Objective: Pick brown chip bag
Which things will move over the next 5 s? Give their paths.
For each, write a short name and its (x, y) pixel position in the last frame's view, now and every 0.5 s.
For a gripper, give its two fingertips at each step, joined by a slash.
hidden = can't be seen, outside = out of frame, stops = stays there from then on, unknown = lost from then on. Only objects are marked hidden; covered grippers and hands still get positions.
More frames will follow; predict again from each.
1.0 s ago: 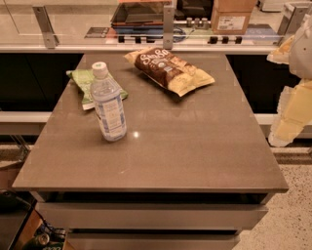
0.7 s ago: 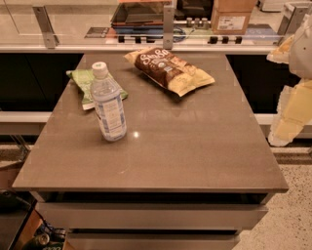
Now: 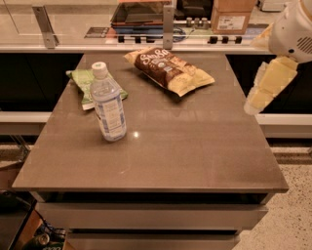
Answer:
robot gripper with yellow fingers: (250, 110)/(252, 44) (232, 89)/(247, 34) (216, 76)/(241, 31) (204, 70)/(234, 31) (196, 68)/(228, 34) (185, 68)/(222, 38) (169, 72)/(214, 47) (156, 76)/(200, 58) (147, 77)/(191, 71) (144, 80)/(186, 71) (148, 80)/(183, 70)

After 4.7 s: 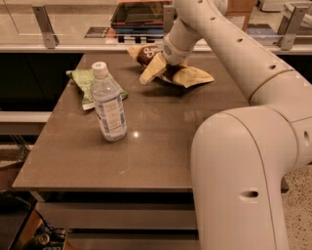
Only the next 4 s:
brown chip bag: (169, 67) (169, 68) (169, 68) (169, 67) (169, 67) (169, 67) (170, 60) (171, 50) (173, 41)
robot gripper with yellow fingers: (143, 81)/(184, 70) (150, 80)/(182, 70) (156, 79)/(179, 70) (161, 77)/(176, 70) (162, 76)/(175, 69) (162, 76)/(175, 69) (165, 69)/(180, 62) (170, 59)/(186, 52) (175, 48)/(192, 42)

